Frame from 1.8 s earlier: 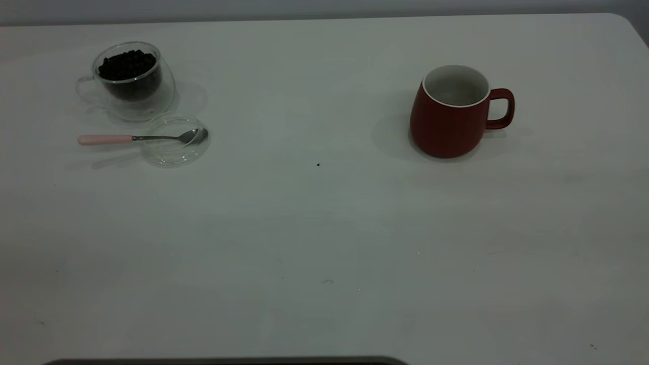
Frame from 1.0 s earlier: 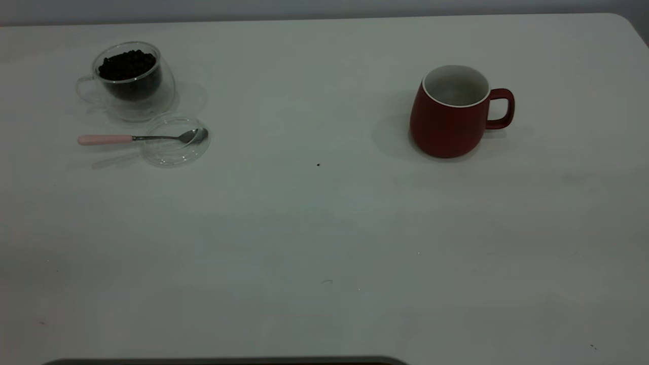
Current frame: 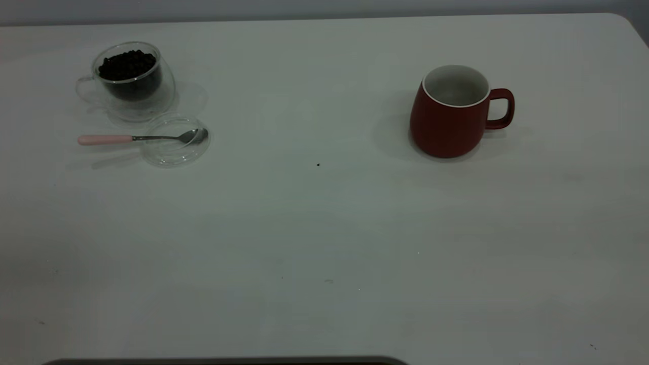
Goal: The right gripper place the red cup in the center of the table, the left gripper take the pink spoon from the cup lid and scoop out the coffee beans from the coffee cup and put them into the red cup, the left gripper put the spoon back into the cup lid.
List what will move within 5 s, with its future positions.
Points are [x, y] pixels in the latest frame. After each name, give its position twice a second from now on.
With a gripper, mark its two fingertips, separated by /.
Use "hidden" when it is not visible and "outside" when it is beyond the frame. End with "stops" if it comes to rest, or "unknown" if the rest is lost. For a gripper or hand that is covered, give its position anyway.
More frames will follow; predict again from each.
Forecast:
red cup: [456, 112] [456, 112] [456, 112] [455, 111] [427, 106] [370, 102] [317, 103] stops
robot's right gripper: outside outside [567, 65]/[594, 40] [529, 115]/[533, 81] [488, 128]/[491, 94] [388, 116]/[394, 82] [345, 128]/[349, 94] [372, 36]/[401, 38] outside outside outside

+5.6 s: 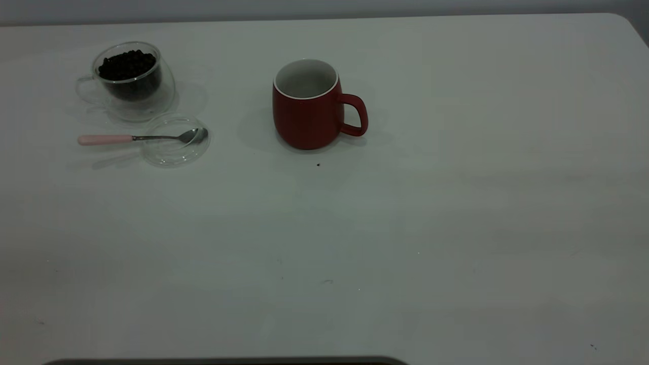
robot's left gripper: outside outside outside outside outside outside outside [38, 146]/[46, 123] [64, 157]/[72, 126] [108, 166]/[120, 140] [108, 154]/[121, 128]

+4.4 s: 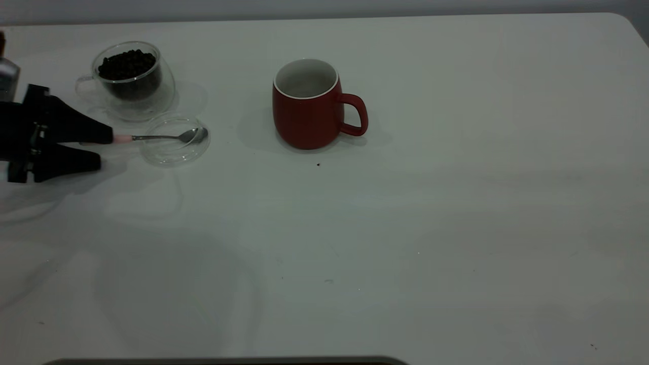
pink-handled spoon: [142, 138] [142, 138] [142, 138] [142, 137] [142, 137] [139, 134] [132, 129] [105, 58] [67, 37] [76, 58] [87, 67]
robot's left gripper: [101, 165]/[113, 139] [109, 154]/[121, 128] [105, 156]/[119, 130] [112, 158]/[125, 134] [118, 154]/[129, 134] [119, 140]/[121, 134] [115, 135]/[117, 130] [71, 70]/[71, 64] [24, 32]/[25, 26] [52, 56]/[55, 52] [69, 72]/[72, 67]

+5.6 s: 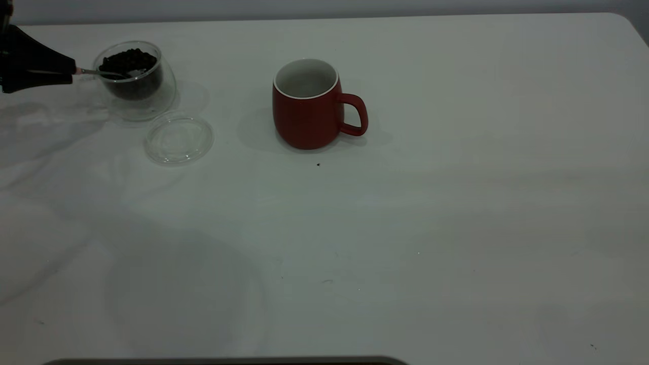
pink-handled spoon: [91, 72] [85, 65] [79, 59] [79, 50] [99, 45] [150, 41] [227, 45] [255, 56] [257, 60] [250, 28] [201, 1]
robot's left gripper: [70, 74]/[72, 67] [67, 74]/[68, 67] [55, 64]/[55, 57] [50, 58]/[50, 50] [53, 51]/[52, 43] [131, 49]/[131, 42] [212, 48]/[213, 41] [240, 61]/[242, 56] [240, 62]/[242, 59] [228, 22]/[230, 19] outside

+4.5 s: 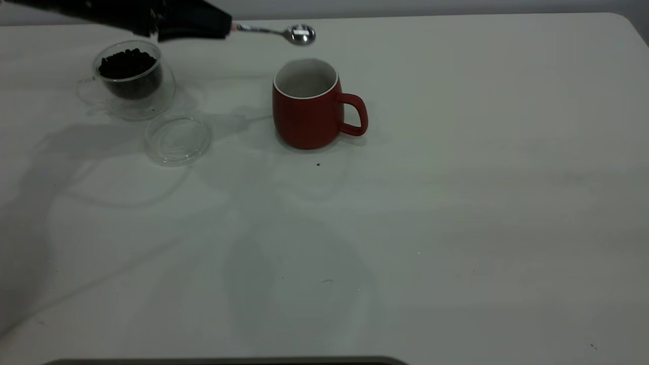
pink-handled spoon: [251, 29] [203, 2] [123, 85] [127, 125] [100, 132] [89, 135] [103, 137] [113, 140] stops
clear glass cup lid: [178, 140] [178, 140] [178, 140] [178, 140] [155, 143] [140, 145] stops
robot's left gripper: [229, 24]/[232, 22] outside [86, 89]/[89, 83] [107, 127]/[110, 122] [90, 136]/[93, 130] [54, 135]/[56, 129] [90, 142]/[92, 137] [88, 144]/[92, 138] [62, 156]/[72, 140] [52, 123]/[62, 106] outside

